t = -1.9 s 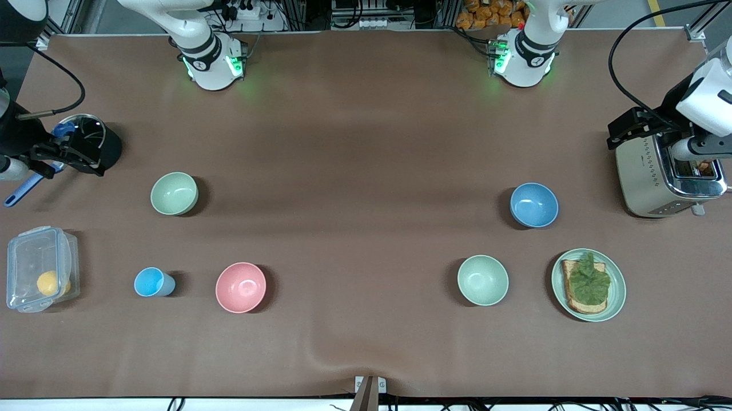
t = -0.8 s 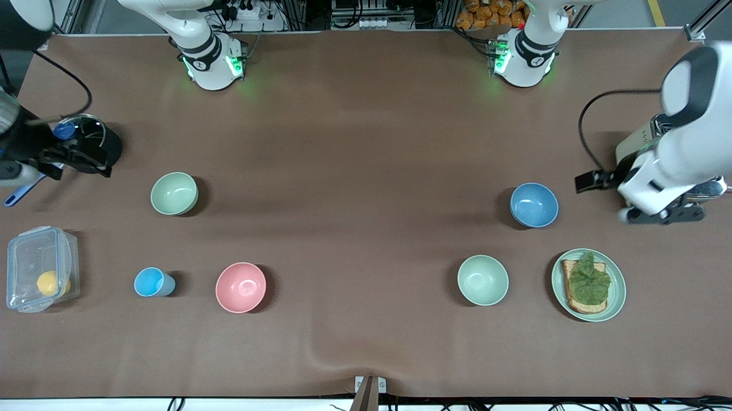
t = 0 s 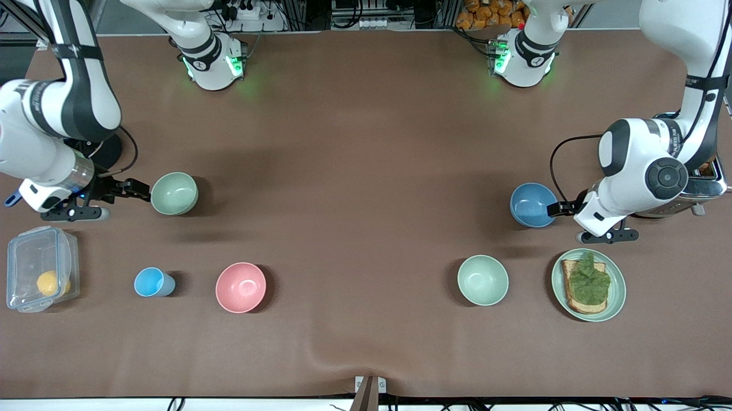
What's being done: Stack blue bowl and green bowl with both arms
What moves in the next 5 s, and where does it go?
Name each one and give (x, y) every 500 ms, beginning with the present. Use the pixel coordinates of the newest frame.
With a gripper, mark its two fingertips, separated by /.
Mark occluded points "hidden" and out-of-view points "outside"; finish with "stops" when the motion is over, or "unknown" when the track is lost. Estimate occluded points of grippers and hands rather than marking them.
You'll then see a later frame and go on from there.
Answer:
green bowl: (174, 194) (174, 194) (175, 194) (178, 193) (186, 195) (204, 197) (253, 195) (310, 191) (353, 187) (387, 184) (400, 181)
blue bowl: (534, 205) (534, 205) (534, 205) (534, 205) (533, 206) (533, 207) (537, 215) (543, 219) (540, 218) (531, 215) (519, 214)
robot's left gripper: (552, 215)/(585, 212) (545, 210)/(575, 208) (543, 208)/(569, 206) (544, 207)/(563, 206) (546, 207)/(560, 206) (552, 208)/(554, 207) (557, 214)/(559, 214) (566, 218)/(568, 218) (570, 219)/(572, 219) (554, 216)/(555, 216) (541, 215)/(543, 215)
robot's right gripper: (114, 201)/(147, 199) (124, 206)/(154, 203) (136, 204)/(163, 200) (155, 199)/(164, 198) (165, 197)/(166, 197) (185, 197)/(187, 197) (235, 190)/(236, 190) (291, 185)/(293, 186) (343, 177)/(344, 178) (373, 174)/(374, 174) (385, 171)/(386, 171)

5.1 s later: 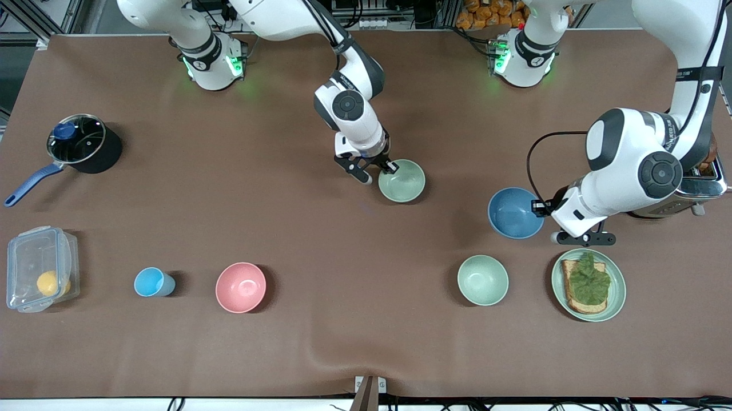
blue bowl: (516, 213) (502, 211) (473, 204) (453, 196) (435, 184) (430, 179) (420, 177) (410, 176) (404, 178) stops
robot's left gripper: (538, 214)/(540, 214) (524, 212)/(525, 212) (496, 203)/(498, 203) (474, 193)/(476, 192) (458, 179)/(460, 178) (450, 173)/(452, 172) (436, 169)/(438, 169) (430, 170)/(431, 170) (424, 172)/(426, 172) stops
robot's right gripper: (386, 171)/(387, 171) (381, 170)/(392, 178) (369, 168)/(388, 188) (349, 176)/(362, 201) (359, 180)/(366, 206) (364, 180)/(370, 206) stops

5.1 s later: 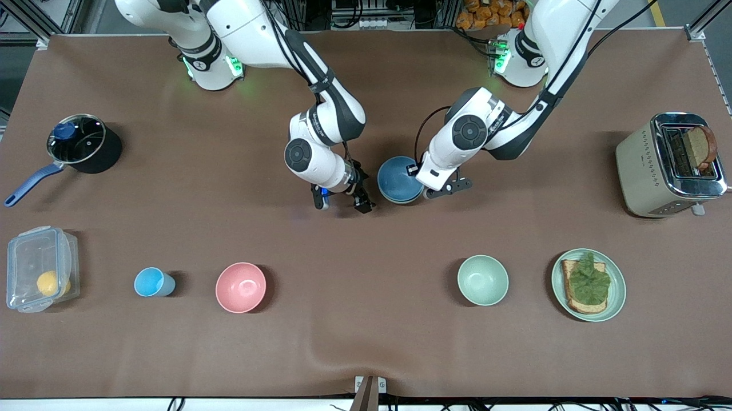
robot's left gripper: (420, 174)/(421, 173) (412, 178)/(431, 173) (418, 187)/(446, 178) (455, 199)/(488, 187) (487, 208)/(522, 193) (543, 198)/(582, 188) (597, 172)/(641, 166) (607, 168)/(652, 162) (609, 162)/(654, 156) (611, 158)/(656, 153) (613, 156)/(659, 151)
robot's right gripper: (366, 179)/(373, 205) (366, 178)/(373, 204) (363, 174)/(371, 200) (309, 165)/(322, 192) (269, 156)/(285, 184) (226, 159)/(247, 186) (185, 161)/(212, 185) (127, 169)/(160, 186) (86, 167)/(122, 174) (68, 162)/(108, 166) (61, 152)/(104, 154)

